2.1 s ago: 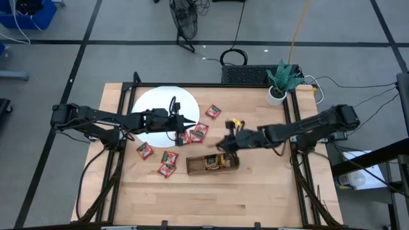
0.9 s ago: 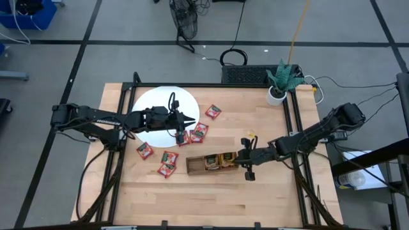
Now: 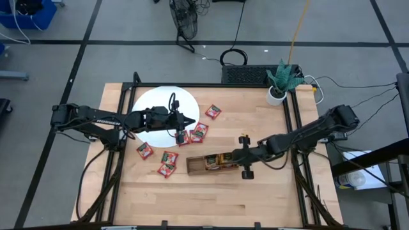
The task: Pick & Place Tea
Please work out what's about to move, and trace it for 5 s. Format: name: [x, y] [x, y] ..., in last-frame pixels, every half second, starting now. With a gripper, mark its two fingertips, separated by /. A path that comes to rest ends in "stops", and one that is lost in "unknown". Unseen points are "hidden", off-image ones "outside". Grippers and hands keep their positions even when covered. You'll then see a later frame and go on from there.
red tea packet: [213, 112] [213, 112] [213, 112] [213, 112] hidden hidden hidden [205, 109] [206, 107] [205, 111] [203, 115]
robot's left gripper: [196, 121]/[196, 121] [196, 120]/[196, 122] [195, 121]/[196, 122] [194, 117]/[195, 121] [193, 113]/[194, 118] [192, 112]/[193, 117] [194, 112]/[195, 117] [194, 129]/[193, 134] [192, 118]/[193, 124] [187, 134]/[186, 140] [182, 109]/[183, 114]
robot's right gripper: [234, 162]/[234, 162] [232, 163]/[232, 162] [230, 162]/[229, 154] [215, 119]/[217, 111] [209, 120]/[211, 114] [214, 118]/[215, 114] [209, 114]/[209, 114] [207, 111]/[207, 111] [207, 111]/[207, 111] [212, 113]/[212, 113] [209, 118]/[209, 118]

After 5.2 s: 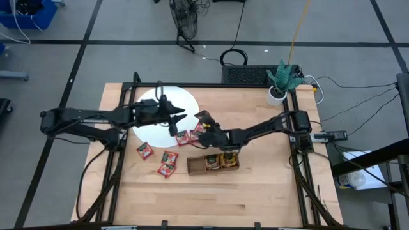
red tea packet: [202, 116] [200, 117] [198, 114] [196, 122] [195, 145] [196, 158] stops
robot's left gripper: [186, 110]/[187, 114] [194, 114]/[196, 118] [195, 113]/[196, 115] [191, 111]/[191, 111] [193, 150]/[193, 150] [197, 159]/[197, 159] [194, 160]/[194, 160] [196, 157]/[196, 158] [194, 152]/[195, 156] [166, 134]/[167, 137] [145, 149]/[148, 152]
robot's right gripper: [205, 118]/[205, 118] [200, 116]/[200, 116] [199, 118]/[199, 118] [209, 115]/[209, 114] [236, 110]/[236, 110] [239, 116]/[239, 116] stops

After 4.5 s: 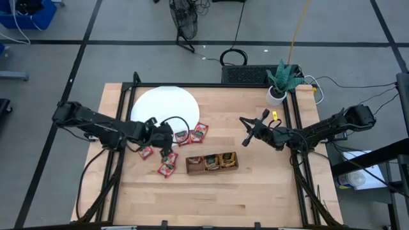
red tea packet: [144, 151] hidden hidden hidden hidden hidden hidden [191, 119] [195, 119] [197, 121] [199, 122]
robot's left gripper: [166, 134]/[167, 137] [145, 149]/[148, 152] [145, 153]/[147, 155] [141, 150]/[149, 157] [141, 151]/[148, 157] [146, 155]/[147, 155] [168, 130]/[168, 130] [191, 120]/[191, 121] [191, 118]/[191, 119] [195, 123]/[195, 123] [193, 124]/[193, 127]
robot's right gripper: [239, 117]/[239, 117] [239, 117]/[239, 117] [239, 116]/[239, 116] [239, 117]/[239, 116] [239, 117]/[239, 116] [239, 117]/[239, 116] [228, 119]/[229, 118] [201, 114]/[202, 110] [199, 122]/[199, 117] [199, 120]/[200, 115] [202, 114]/[202, 114]

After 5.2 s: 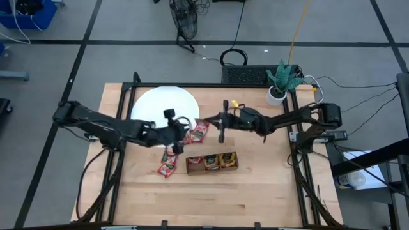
red tea packet: [201, 122] [201, 128] [203, 130] [196, 133] [191, 152] [194, 164] stops
robot's left gripper: [190, 124]/[190, 127] [197, 124]/[197, 129] [199, 127]/[200, 131] [197, 127]/[197, 127] [188, 154]/[188, 154] [194, 164]/[194, 164] [194, 162]/[194, 162] [194, 160]/[195, 160] [193, 157]/[195, 163] [173, 162]/[174, 168] [166, 175]/[164, 181]
robot's right gripper: [204, 118]/[204, 118] [204, 126]/[204, 126] [204, 126]/[204, 126] [204, 128]/[204, 128] [210, 128]/[210, 128] [212, 132]/[212, 132] stops

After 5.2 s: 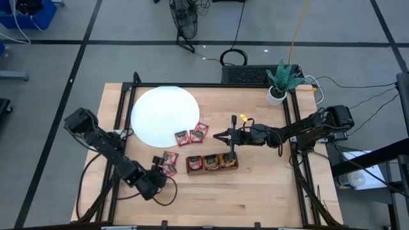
red tea packet: [168, 170] [174, 160] [180, 150] [184, 139] [187, 135] [194, 132] [201, 134] [201, 141] [203, 142] [199, 151] [191, 160]
robot's left gripper: [166, 174]/[164, 180] [167, 171]/[167, 175] [177, 165]/[177, 166] [185, 141]/[184, 141] [186, 138]/[186, 138] [188, 137]/[188, 138] [194, 140]/[194, 140] [203, 136]/[202, 143] [206, 139]/[206, 139] [202, 148]/[202, 148] [187, 162]/[187, 162]
robot's right gripper: [212, 135]/[212, 135] [212, 135]/[212, 135] [211, 134]/[211, 134] [197, 136]/[197, 131] [193, 135]/[193, 132] [194, 134]/[194, 134] [207, 137]/[207, 137] stops

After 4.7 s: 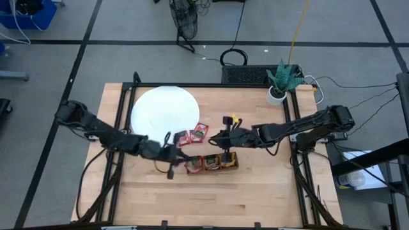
red tea packet: [177, 158] [178, 158] [178, 157] [179, 157] [179, 157] [179, 157] [179, 157] [179, 157] [174, 169] hidden hidden
robot's left gripper: [195, 160]/[195, 160] [184, 162]/[184, 162] [190, 165]/[190, 165] [193, 166]/[193, 166] [194, 163]/[194, 166] [193, 163]/[193, 167] [183, 160]/[183, 161] [180, 148]/[181, 151] [177, 171]/[177, 172] [158, 159]/[158, 159] [142, 136]/[142, 136]
robot's right gripper: [210, 138]/[210, 138] [208, 137]/[208, 137] [207, 137]/[207, 137] [207, 137]/[207, 137] [207, 137]/[207, 137] [209, 138]/[209, 138] [214, 145]/[214, 145] stops

